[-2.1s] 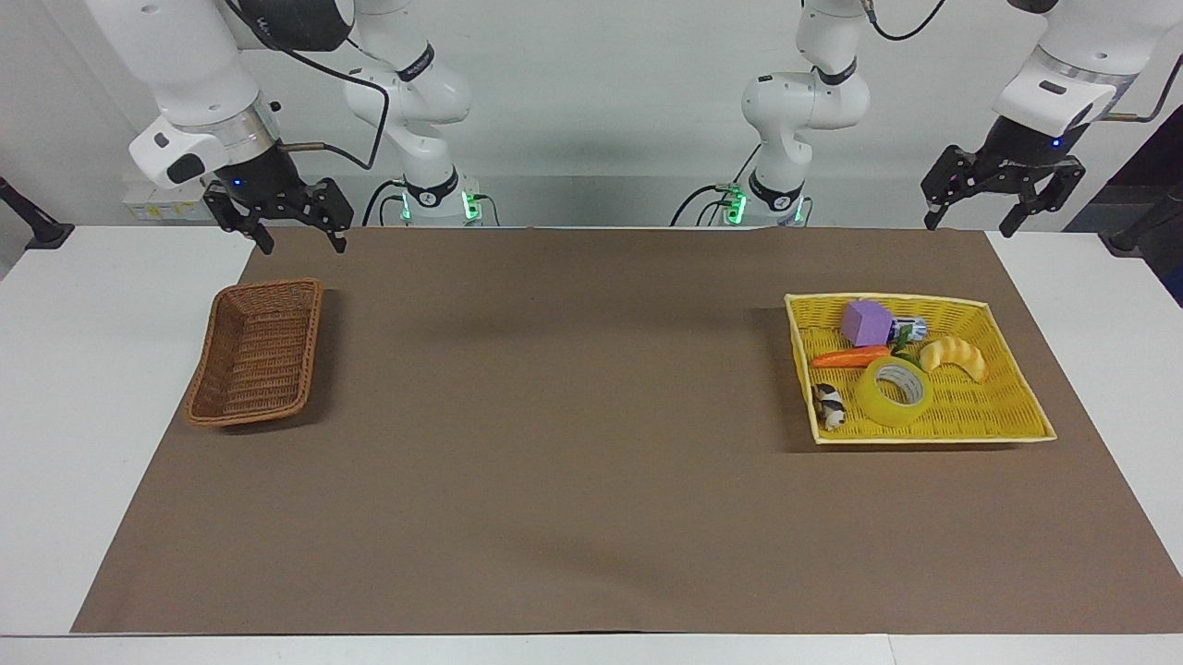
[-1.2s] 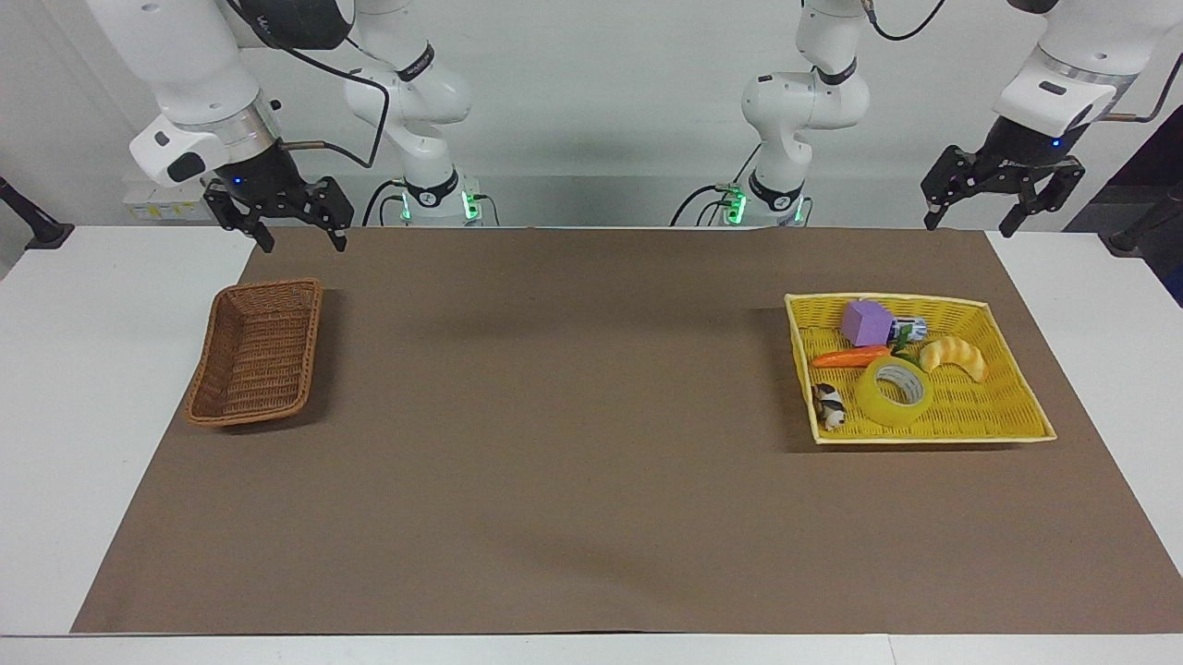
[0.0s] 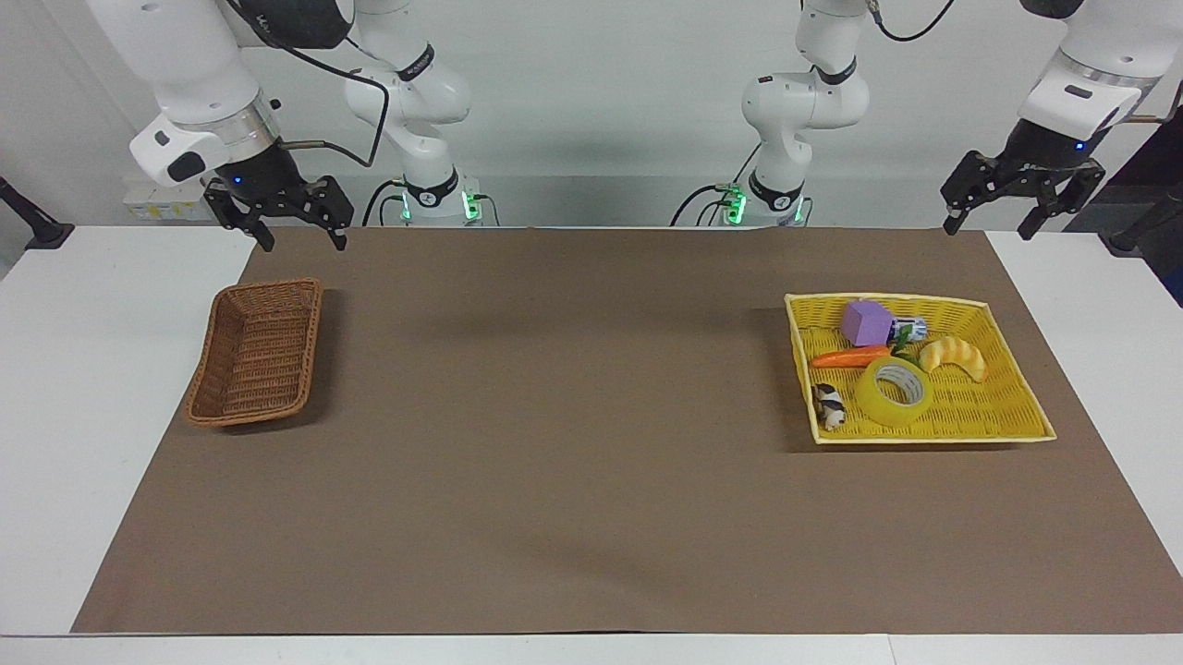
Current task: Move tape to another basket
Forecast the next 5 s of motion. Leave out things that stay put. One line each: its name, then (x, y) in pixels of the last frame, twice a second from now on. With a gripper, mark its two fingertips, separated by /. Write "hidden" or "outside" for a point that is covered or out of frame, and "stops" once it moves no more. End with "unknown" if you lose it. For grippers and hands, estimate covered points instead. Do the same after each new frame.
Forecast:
yellow tape roll: (895, 390) (895, 390) (895, 390) (895, 390) (895, 390) (895, 390) (895, 391) (895, 393) (887, 387) (832, 383) (725, 377)
robot's left gripper: (955, 231)/(1024, 234) (963, 271)/(1031, 276) (951, 334)/(1014, 338) (938, 378)/(996, 381) (922, 395)/(974, 398) (900, 393)/(946, 395) (913, 395)/(924, 396) (926, 400)/(938, 401) (903, 387)/(915, 388) (802, 382)/(814, 382) (725, 377)/(736, 377)
robot's right gripper: (272, 245)/(339, 245) (271, 245)/(338, 245) (271, 245)/(338, 245) (271, 245)/(338, 245) (271, 245)/(338, 245) (271, 245)/(338, 245) (273, 246)/(339, 245) (277, 244)/(343, 243) (303, 256)/(365, 252) (365, 285)/(418, 275) (433, 301)/(478, 280)

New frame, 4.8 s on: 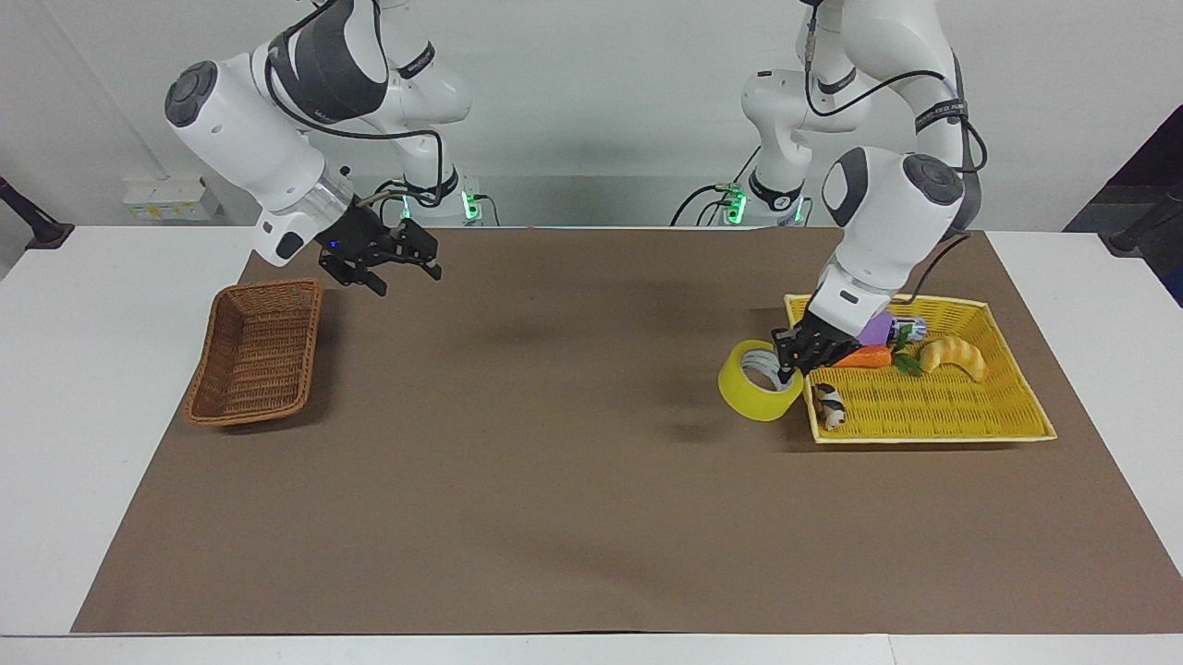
yellow tape roll: (760, 381) (665, 368) (606, 348) (592, 340) (585, 337) (583, 335) (582, 334) (587, 358) (580, 373) (541, 369) (457, 358)
robot's left gripper: (748, 380)/(759, 380) (681, 368)/(692, 368) (624, 347)/(635, 347) (608, 338)/(619, 338) (605, 336)/(616, 337) (604, 336)/(615, 336) (601, 335)/(617, 335) (592, 331)/(640, 332) (627, 345)/(675, 345) (735, 356)/(790, 358) (871, 323)/(939, 330)
robot's right gripper: (407, 293)/(455, 274) (499, 317)/(544, 297) (560, 329)/(601, 312) (547, 343)/(586, 328) (555, 358)/(584, 347) (558, 358)/(584, 349) (558, 359)/(584, 349) (563, 357)/(587, 349) (555, 361)/(577, 353) (523, 361)/(546, 353) (447, 346)/(472, 339)

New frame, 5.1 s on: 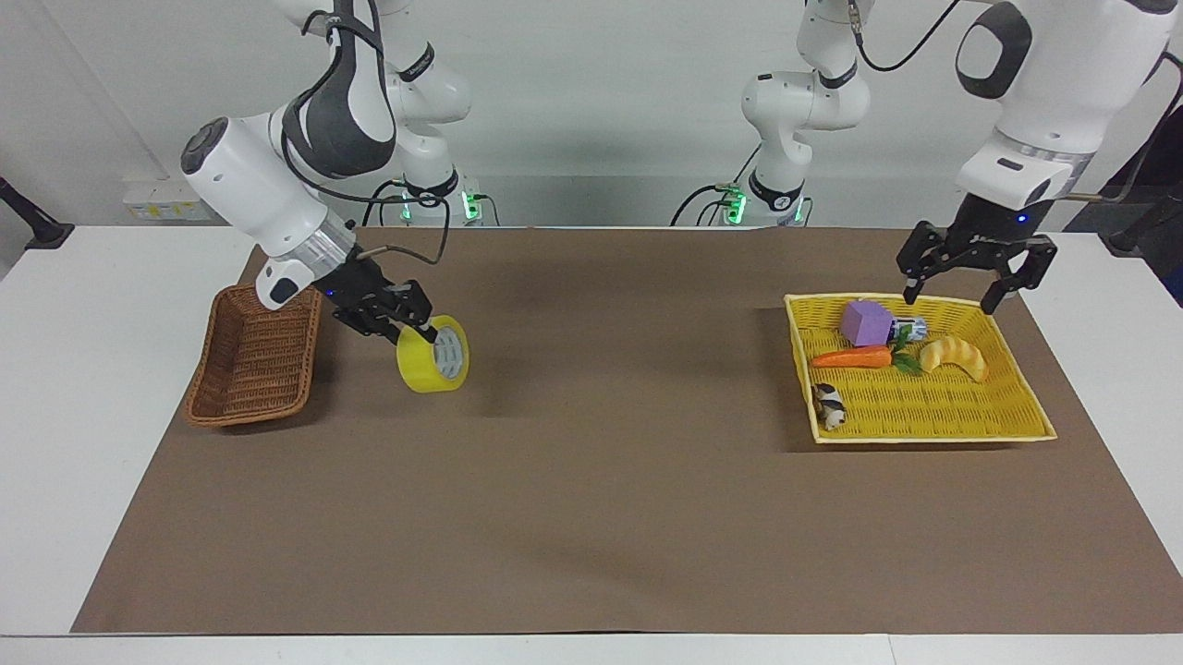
yellow tape roll: (433, 355) (338, 341) (268, 320) (266, 323) (268, 328) (274, 316) stops
robot's left gripper: (908, 304)/(979, 313) (938, 265)/(1010, 274) (937, 227)/(1010, 237) stops
robot's right gripper: (419, 345)/(445, 338) (326, 336)/(357, 335) (240, 306)/(271, 310) (245, 314)/(274, 317) (219, 316)/(272, 321) (218, 320)/(279, 324) (243, 293)/(307, 300) (261, 254)/(328, 260) (264, 230)/(331, 235) stops

